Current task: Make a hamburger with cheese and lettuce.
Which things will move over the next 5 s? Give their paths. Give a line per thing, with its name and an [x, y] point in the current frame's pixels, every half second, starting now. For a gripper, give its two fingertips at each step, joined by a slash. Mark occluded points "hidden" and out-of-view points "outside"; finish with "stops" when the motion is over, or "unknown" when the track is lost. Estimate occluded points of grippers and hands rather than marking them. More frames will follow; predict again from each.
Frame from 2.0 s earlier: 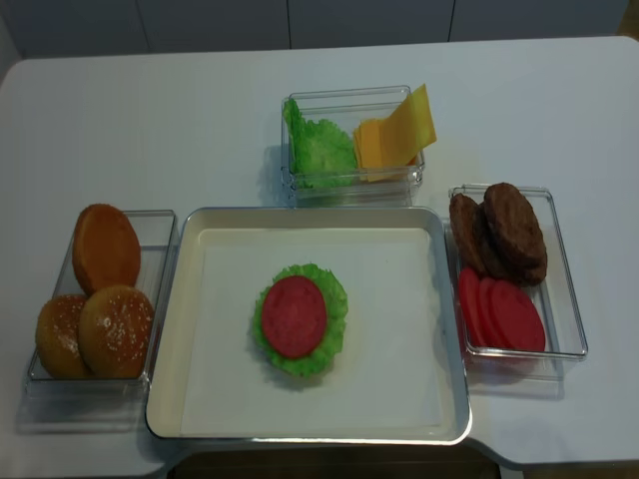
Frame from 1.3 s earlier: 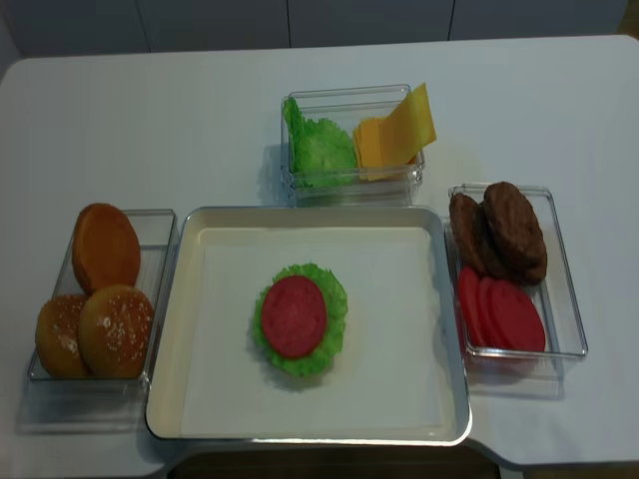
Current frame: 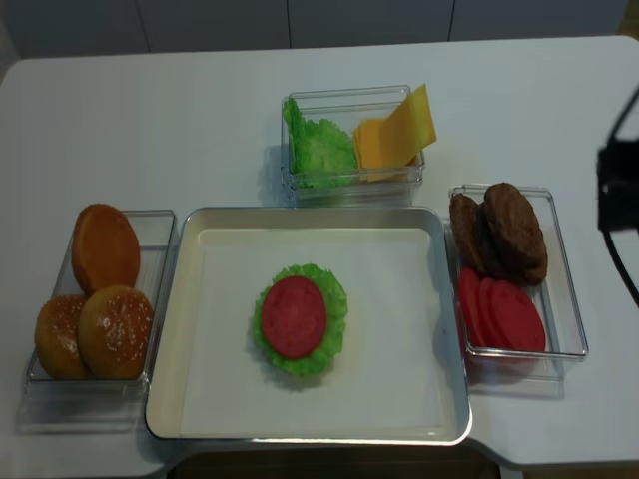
black robot gripper: outside [508, 195]/[553, 201] [489, 213]/[530, 215] [480, 208]/[518, 210] [482, 211]/[519, 212] [483, 213]/[520, 215] [484, 216]/[520, 217] [485, 218]/[520, 219] [491, 219]/[516, 220] [494, 217]/[514, 218] [498, 212]/[513, 212]

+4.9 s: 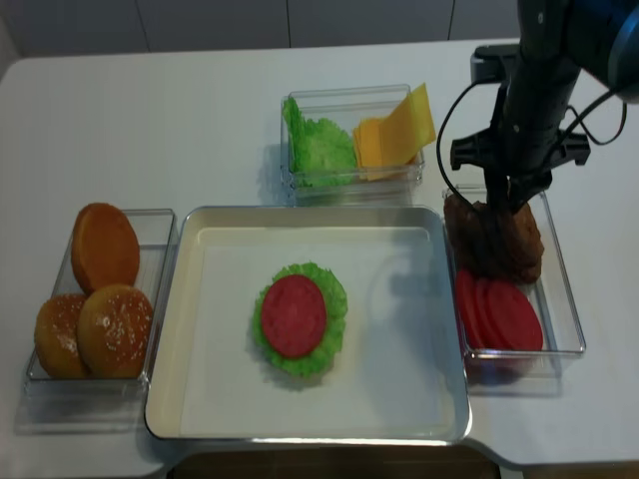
brown meat patty: [518, 223] [514, 219] [512, 211] [514, 207] [516, 203] [485, 214] [441, 225] [396, 234] [350, 242] [335, 253] [330, 264]
black robot gripper: [497, 213]/[513, 213] [501, 210]/[514, 209] [502, 203]/[516, 202] [506, 199]/[520, 198] [509, 195]/[524, 195] [480, 207]/[495, 207] [436, 218]/[451, 218] [389, 226]/[404, 225] [343, 235]/[358, 232] [327, 244]/[341, 241] [321, 254]/[335, 251]

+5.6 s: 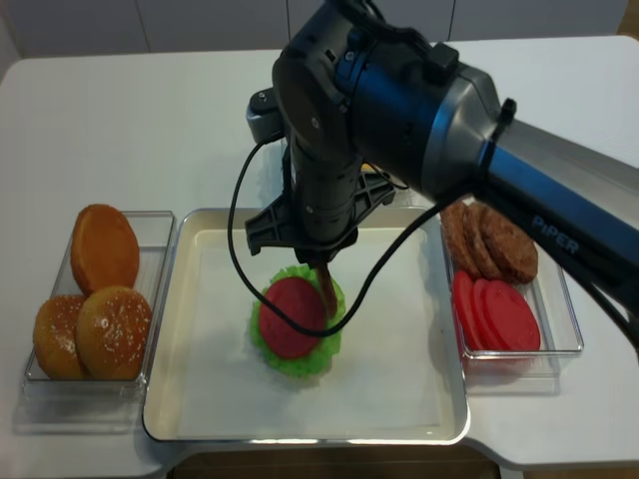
brown meat patty: [323, 278] [323, 282] [322, 284] [321, 285] [321, 285] [319, 285] [317, 284] [308, 288] [292, 302] stops
black robot gripper: [313, 267]/[326, 263] [312, 271]/[326, 267] [311, 273]/[325, 269] [310, 275]/[324, 270] [310, 275]/[323, 270] [306, 277]/[325, 271] [300, 278]/[326, 272] [295, 283]/[324, 275] [291, 287]/[318, 278] [298, 259]/[333, 248] [360, 214]/[399, 205]

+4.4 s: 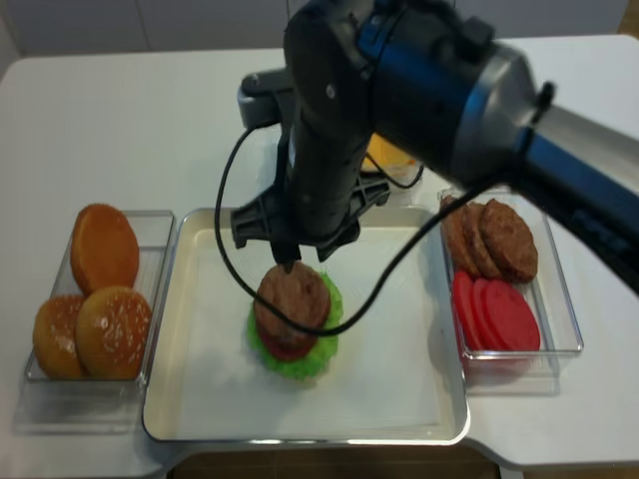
black robot gripper: [289, 271]/[321, 260] [339, 210]/[379, 200] [444, 228]/[482, 227] [556, 327]/[591, 326] outside outside outside outside outside outside outside

